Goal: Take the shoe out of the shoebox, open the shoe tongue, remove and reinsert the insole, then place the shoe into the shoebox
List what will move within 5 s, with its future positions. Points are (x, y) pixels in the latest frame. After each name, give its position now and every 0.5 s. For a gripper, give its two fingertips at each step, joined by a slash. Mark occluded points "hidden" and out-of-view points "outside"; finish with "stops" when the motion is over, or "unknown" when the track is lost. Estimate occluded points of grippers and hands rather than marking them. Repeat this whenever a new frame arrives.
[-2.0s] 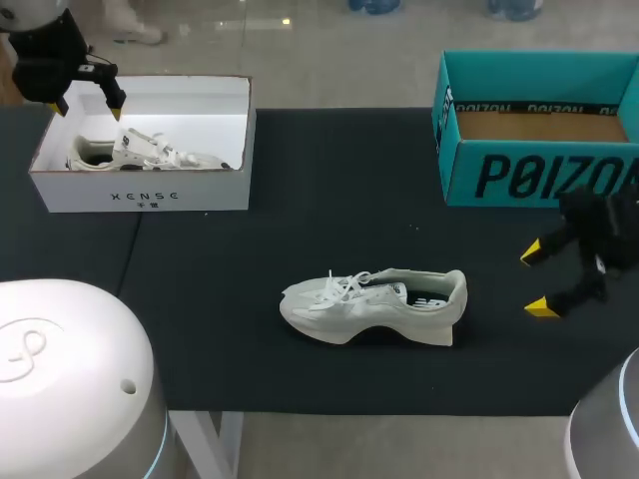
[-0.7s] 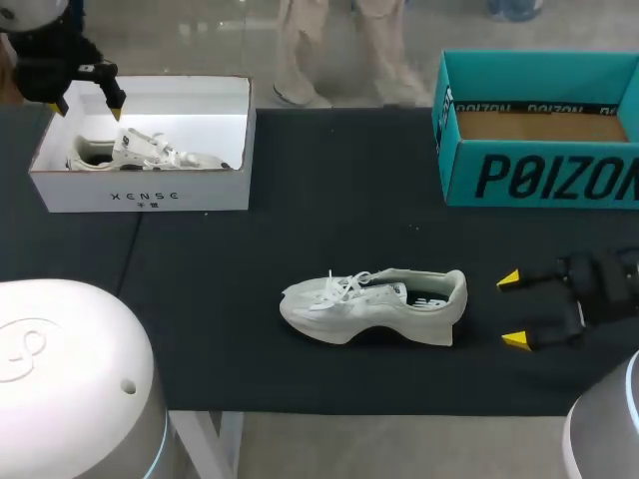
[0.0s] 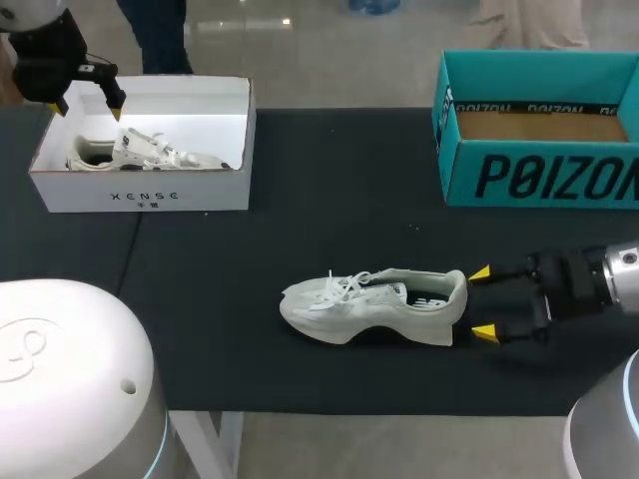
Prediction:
left gripper: (62, 116)/(118, 121) (62, 116)/(118, 121) (62, 116)/(118, 121) (62, 116)/(118, 121) (62, 116)/(118, 121) (75, 119)/(130, 125) (109, 163)/(167, 175) (121, 189)/(181, 205) (141, 213)/(204, 218) (184, 252)/(246, 233) (209, 265)/(256, 227)
right gripper: (468, 279)/(471, 328) (449, 275)/(450, 327) (444, 280)/(445, 332) (441, 286)/(441, 334) (440, 293)/(439, 334) stops

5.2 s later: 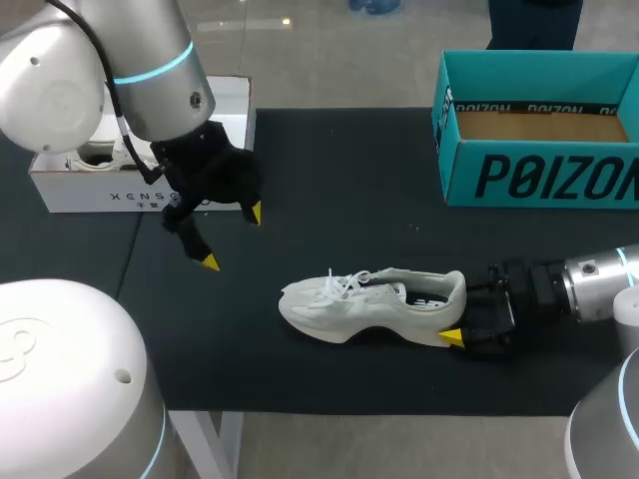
left gripper: (219, 270)/(260, 225) (251, 287)/(267, 233) (279, 291)/(269, 239) (301, 286)/(267, 249) (321, 292)/(266, 270) (348, 278)/(283, 267) (373, 287)/(308, 278) (399, 294)/(334, 286) (424, 291)/(363, 283) (412, 292)/(368, 286) (399, 292)/(373, 288)

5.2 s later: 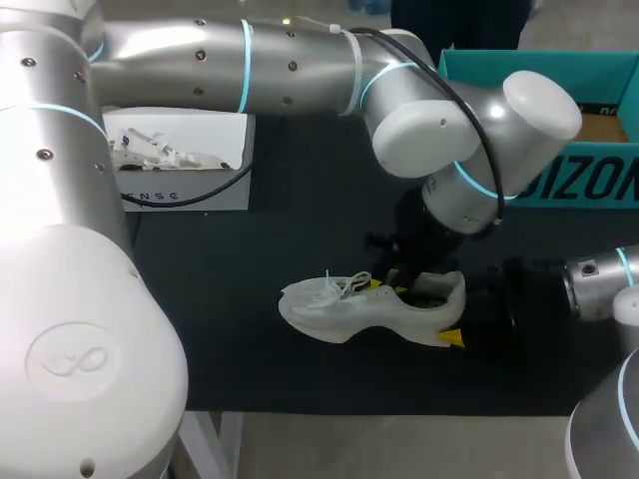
left gripper: (394, 292)/(375, 289) (367, 279)/(357, 279) (329, 272)/(323, 274) (333, 283)/(327, 284) (328, 288)/(318, 289) (317, 290)/(300, 292) (321, 295)/(295, 289) (347, 304)/(313, 278) (373, 313)/(330, 268) (376, 320)/(365, 267) (388, 302)/(389, 262)

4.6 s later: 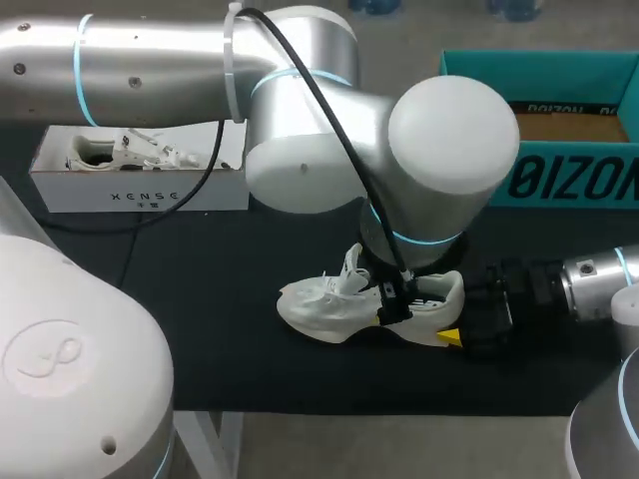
left gripper: (375, 321)/(372, 267) (391, 297)/(393, 260) (408, 305)/(410, 277) (408, 309)/(410, 284) (404, 314)/(406, 289) (400, 320)/(402, 294) (395, 321)/(397, 294) (389, 321)/(391, 294) (383, 317)/(385, 299) (381, 312)/(382, 305) (380, 307)/(381, 302)

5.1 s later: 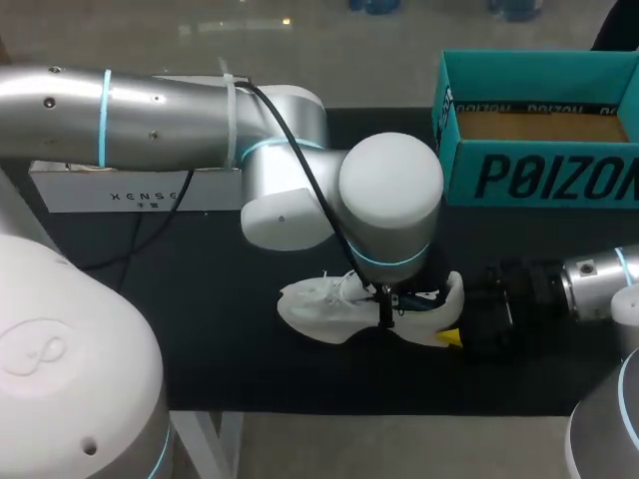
blue and black insole: (373, 300) (373, 292) (382, 298) (414, 297) (429, 269) (424, 226) (413, 205) (418, 184) (422, 174) (422, 174) (413, 161)
left gripper: (379, 306)/(380, 301) (373, 298)/(374, 293) (382, 305)/(383, 300) (416, 304)/(417, 299) (429, 273)/(429, 269) (421, 229)/(419, 225) (409, 200)/(407, 196) (415, 180)/(413, 176) (420, 171)/(418, 167) (422, 170)/(420, 166) (411, 152)/(412, 147)

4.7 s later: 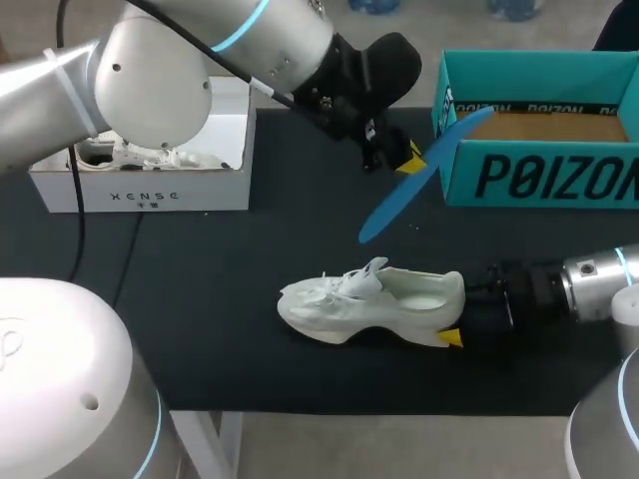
blue and black insole: (421, 174) (407, 153) (379, 131) (352, 109) (338, 95) (348, 82) (356, 77) stops
left gripper: (421, 170)/(419, 166) (404, 140)/(406, 135) (373, 118)/(375, 113) (341, 96)/(343, 91) (325, 82)/(328, 77) (335, 69)/(337, 64) (342, 64)/(344, 59) stops
right gripper: (438, 296)/(437, 333) (438, 296)/(437, 333) (438, 296)/(437, 333) (438, 296)/(437, 333) (438, 296)/(437, 333) (438, 296)/(437, 333) (453, 288)/(453, 328) (478, 275)/(478, 318) (502, 261)/(504, 308) (504, 252)/(508, 300) (501, 245)/(506, 292)

